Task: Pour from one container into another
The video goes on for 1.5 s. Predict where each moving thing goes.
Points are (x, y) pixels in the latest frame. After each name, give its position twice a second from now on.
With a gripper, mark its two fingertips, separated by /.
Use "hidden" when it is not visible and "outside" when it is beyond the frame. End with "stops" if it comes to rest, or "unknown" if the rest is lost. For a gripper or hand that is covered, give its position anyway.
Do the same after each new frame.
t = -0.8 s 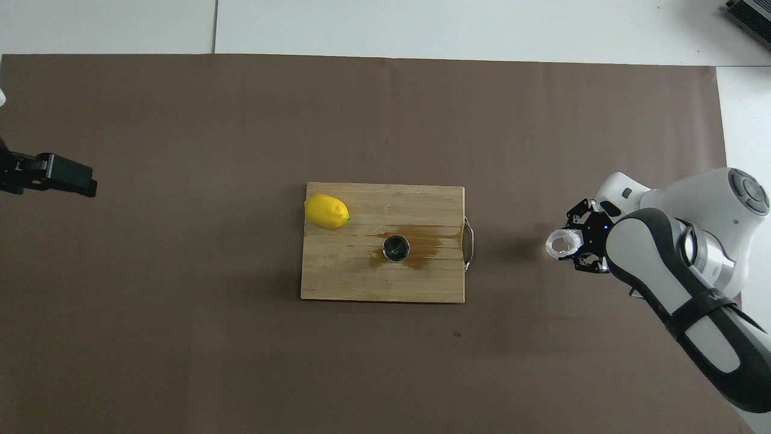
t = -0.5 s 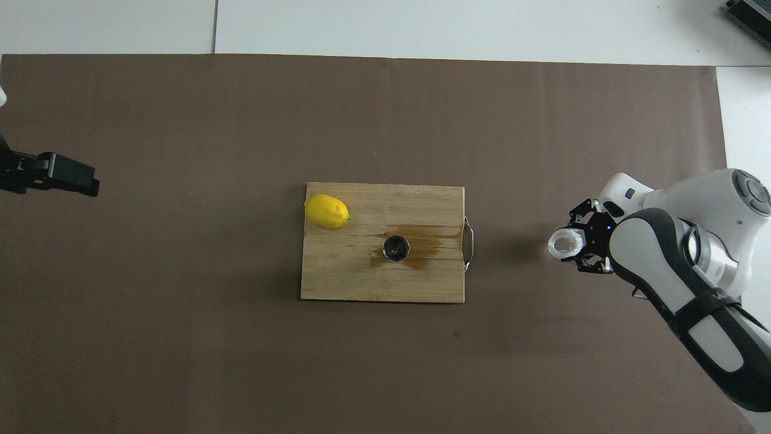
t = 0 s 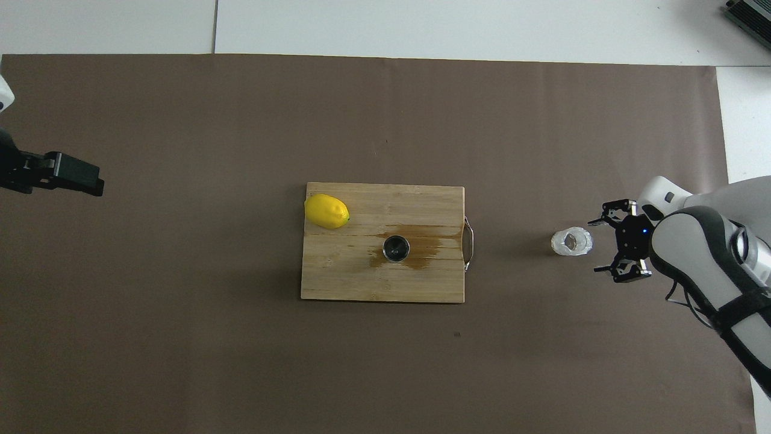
robot's right gripper: (593, 225)/(599, 266) (640, 224)/(636, 266) (662, 197)/(630, 231) (663, 188)/(611, 198)

